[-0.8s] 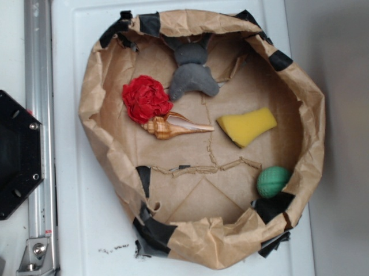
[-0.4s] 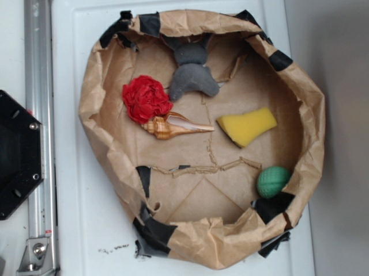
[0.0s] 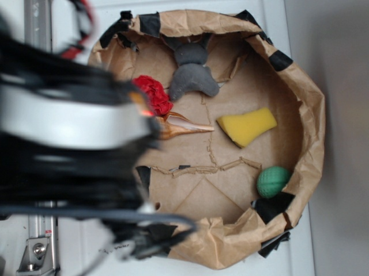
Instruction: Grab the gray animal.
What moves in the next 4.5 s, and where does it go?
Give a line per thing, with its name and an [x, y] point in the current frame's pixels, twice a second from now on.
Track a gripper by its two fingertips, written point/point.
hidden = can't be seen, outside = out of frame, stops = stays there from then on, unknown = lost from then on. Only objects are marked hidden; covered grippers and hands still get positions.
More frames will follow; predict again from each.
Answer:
gray plush animal: [192, 68] hidden hidden hidden [191, 67] [189, 61] hidden hidden hidden hidden
black robot gripper: [95, 138]/[92, 184] [144, 105]/[143, 150] [193, 72]/[193, 115] [184, 67]/[188, 107] [174, 62]/[184, 98] [177, 48]/[190, 75] [196, 29]/[205, 49] [198, 31]/[206, 51] [182, 45]/[190, 61] [188, 78]/[199, 92]

